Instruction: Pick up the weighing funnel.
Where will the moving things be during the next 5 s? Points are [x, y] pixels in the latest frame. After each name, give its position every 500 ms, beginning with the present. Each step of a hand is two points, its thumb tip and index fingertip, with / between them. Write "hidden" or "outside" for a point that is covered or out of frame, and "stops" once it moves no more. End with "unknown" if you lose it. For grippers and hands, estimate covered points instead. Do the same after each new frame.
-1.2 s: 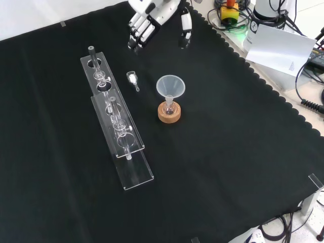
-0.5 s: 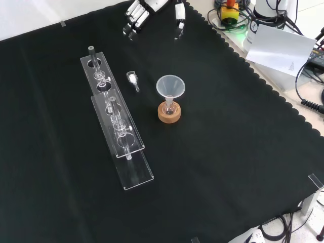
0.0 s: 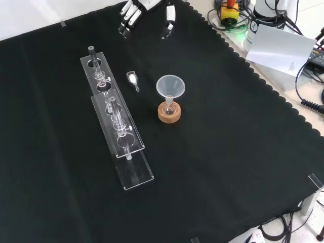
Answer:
white five-fingered robot hand: [163, 38]/[126, 37] [158, 46]/[124, 46] [154, 53]/[122, 54] [151, 61]/[120, 62] [147, 68]/[118, 70] [146, 71]/[119, 73] [145, 74]/[119, 75] [144, 77]/[120, 78] [144, 78]/[121, 79] [143, 79]/[123, 81] [143, 79]/[124, 81]

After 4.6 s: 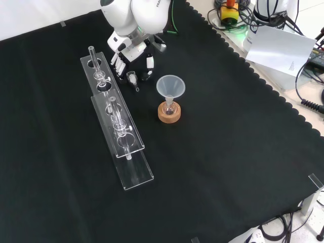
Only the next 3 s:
small glass weighing funnel with white powder: [133, 79] [133, 79] [135, 78] [135, 75] [139, 70] [143, 64] [148, 58]
white five-fingered robot hand: [143, 79]/[123, 81] [143, 79]/[125, 81] [142, 79]/[127, 79] [143, 75]/[127, 74] [147, 70]/[131, 70] [152, 65]/[135, 65] [156, 60]/[140, 59]

